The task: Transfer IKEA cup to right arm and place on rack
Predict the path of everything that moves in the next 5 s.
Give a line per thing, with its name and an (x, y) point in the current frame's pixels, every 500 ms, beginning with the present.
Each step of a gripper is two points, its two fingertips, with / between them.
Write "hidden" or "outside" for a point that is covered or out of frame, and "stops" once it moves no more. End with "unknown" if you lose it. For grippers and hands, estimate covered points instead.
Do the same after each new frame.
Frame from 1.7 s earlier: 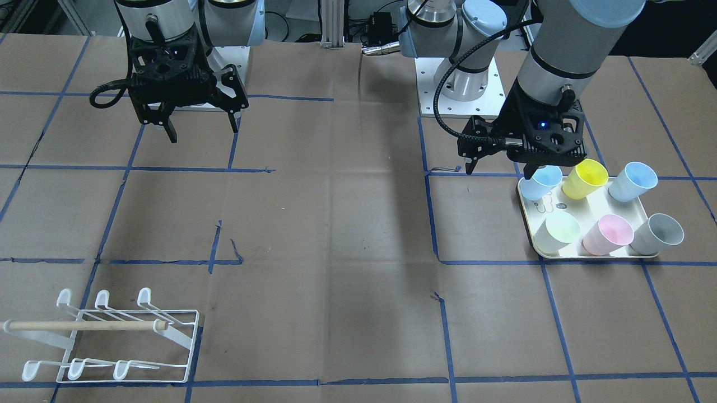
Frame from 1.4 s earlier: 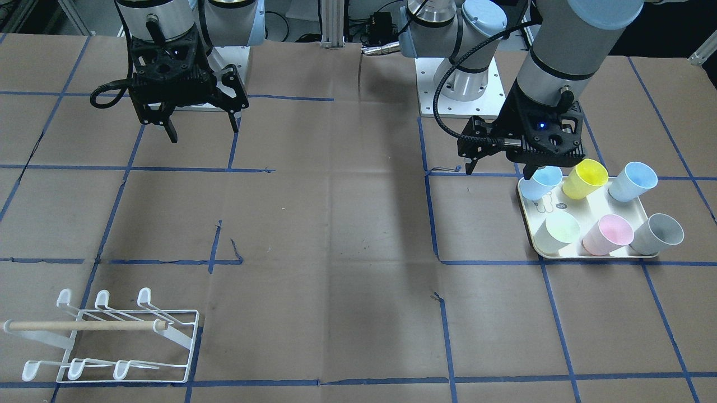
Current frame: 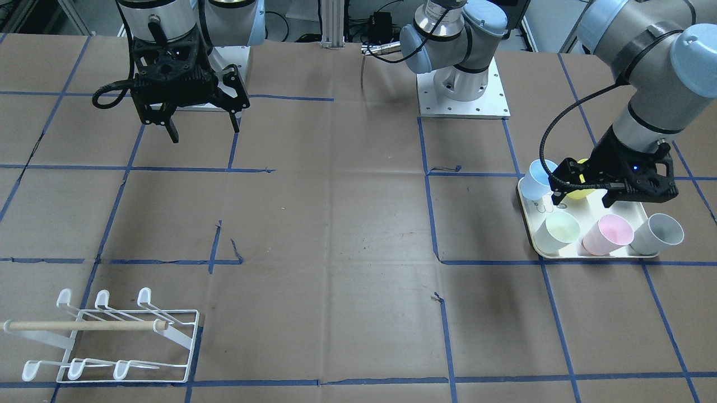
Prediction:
white cup: (557, 232) (557, 232) (557, 232) (558, 232) (558, 233) (564, 232) (588, 227) (611, 222) (592, 248) (550, 291) (486, 284)
robot's left gripper: (601, 203)/(555, 201) (582, 223)/(541, 222) (564, 227)/(526, 225) (566, 224)/(530, 224) (562, 227)/(540, 227) (555, 227)/(554, 227) (578, 220)/(577, 220) (608, 202)/(607, 201) (586, 229)/(585, 229) (539, 259)/(537, 259) (476, 256)/(475, 255)
robot's right gripper: (234, 130)/(180, 140) (234, 130)/(180, 140) (237, 139)/(183, 148) (239, 146)/(186, 152) (247, 154)/(195, 159) (249, 176)/(200, 177) (259, 180)/(226, 179) (272, 179)/(259, 179) (279, 170)/(271, 174) (278, 162)/(272, 170) (272, 171)/(267, 176)

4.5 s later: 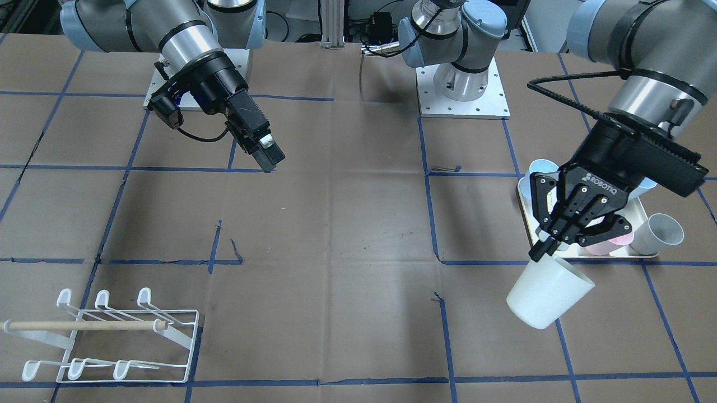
white cup: (549, 292) (484, 283) (429, 275) (398, 265) (374, 255) (350, 244) (342, 241) stops
robot's left gripper: (536, 260)/(535, 259) (474, 255)/(472, 254) (423, 247)/(421, 246) (376, 238)/(375, 237) (344, 220)/(343, 219) (339, 216)/(338, 215) stops
robot's right gripper: (278, 162)/(272, 170) (272, 171)/(267, 177) (286, 183)/(281, 188) (295, 194)/(289, 197) (295, 205)/(289, 206) (295, 218)/(291, 218) (309, 233)/(305, 228) (316, 242)/(311, 236) (331, 247)/(323, 241) (342, 250)/(332, 243) (344, 253)/(335, 247)

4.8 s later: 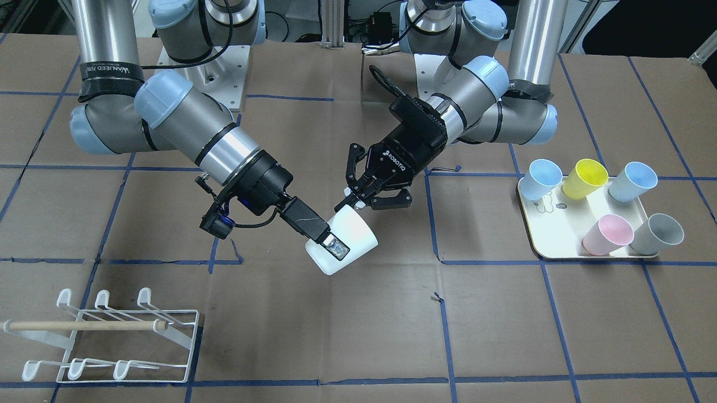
white cup: (342, 241) (338, 245) (337, 245) (337, 245) (275, 281) (205, 320) (140, 355) (94, 376) (93, 378) (106, 376) (122, 373)
robot's left gripper: (338, 215)/(337, 214) (339, 216)/(337, 214) (349, 228)/(337, 217) (379, 231)/(336, 192) (412, 215)/(365, 179) (457, 239)/(405, 210) (509, 281)/(455, 271) (500, 260)/(448, 258) (514, 184)/(462, 184) (528, 171)/(477, 171) (567, 172)/(517, 172)
robot's right gripper: (343, 252)/(334, 246) (341, 258)/(333, 252) (339, 259)/(331, 253) (339, 260)/(331, 254) (314, 279)/(306, 275) (237, 324)/(213, 328) (155, 367)/(112, 369) (111, 388)/(61, 388) (109, 390)/(61, 389) (122, 386)/(77, 385) (133, 378)/(76, 377)

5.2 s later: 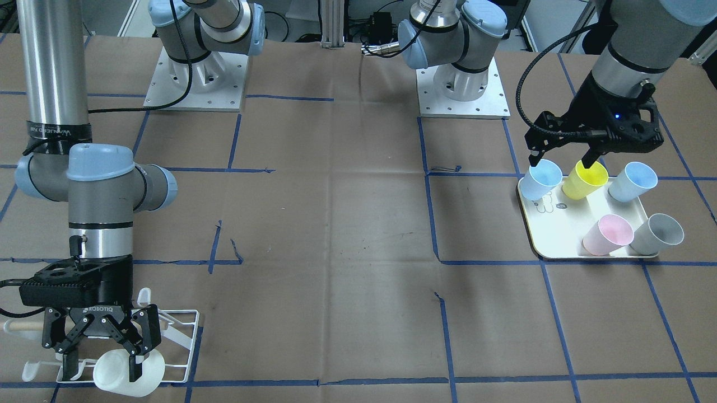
light blue cup: (541, 181) (541, 181) (541, 181) (541, 181) (541, 181) (541, 181) (547, 182) (568, 184) (610, 188) (632, 202) (598, 243)
robot's left gripper: (582, 164)/(534, 163) (584, 139)/(543, 137) (571, 146)/(533, 144) (556, 163)/(521, 161) (547, 168)/(513, 168) (543, 170)/(512, 169) (530, 173)/(526, 173) (553, 175)/(552, 175) (598, 173)/(597, 173) (627, 186)/(626, 185) (628, 234)/(627, 234)
robot's right gripper: (132, 378)/(73, 376) (127, 372)/(66, 370) (162, 337)/(106, 337) (237, 293)/(204, 299) (263, 250)/(258, 253) (267, 249)/(266, 247) (267, 252)/(267, 248) (277, 265)/(275, 243) (283, 262)/(280, 233) stops

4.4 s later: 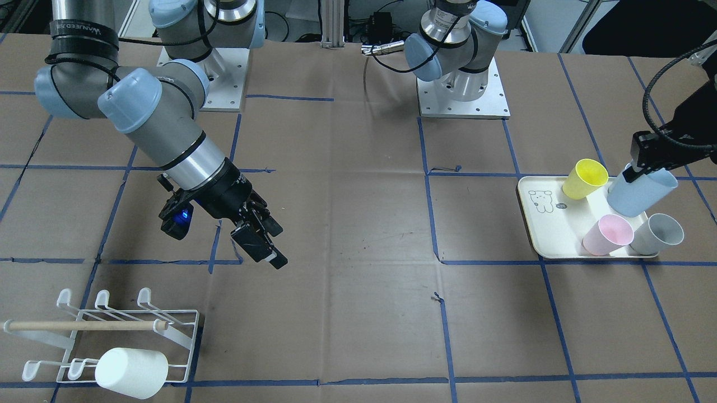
light blue cup: (641, 191) (606, 233) (572, 274) (533, 305) (472, 289) (412, 273) (387, 265) (381, 261) (376, 257) stops
robot's left gripper: (626, 179)/(625, 178) (629, 220)/(628, 220) (592, 264)/(591, 263) (509, 284)/(508, 282) (432, 274)/(431, 273) (387, 249)/(386, 248) (372, 238)/(371, 237) stops
robot's right gripper: (283, 262)/(279, 232) (282, 262)/(279, 233) (282, 261)/(279, 232) (278, 267)/(275, 240) (287, 266)/(282, 253) (309, 250)/(302, 246) (327, 239)/(318, 237) (341, 245)/(331, 242) (361, 258)/(348, 253) (375, 268)/(359, 262) (376, 270)/(361, 264)

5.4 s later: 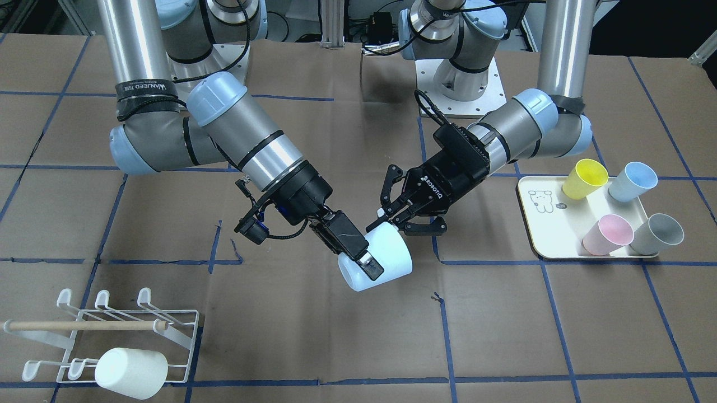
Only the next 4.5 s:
light blue cup: (375, 256) (376, 255) (377, 254) (356, 269) (323, 291) (201, 340) (55, 369) (20, 377) (15, 379) (11, 381)
robot's left gripper: (370, 237)/(367, 233) (377, 245)/(365, 229) (400, 255)/(366, 214) (449, 262)/(406, 219) (504, 295)/(453, 257) (550, 333)/(494, 312) (535, 267)/(481, 260) (530, 173)/(476, 169) (519, 156)/(468, 154) (518, 160)/(467, 158)
robot's right gripper: (377, 272)/(364, 267) (378, 271)/(367, 266) (379, 270)/(367, 266) (380, 271)/(367, 268) (335, 300)/(314, 304) (212, 350)/(178, 358) (64, 382)/(6, 392) outside outside (17, 392)/outside

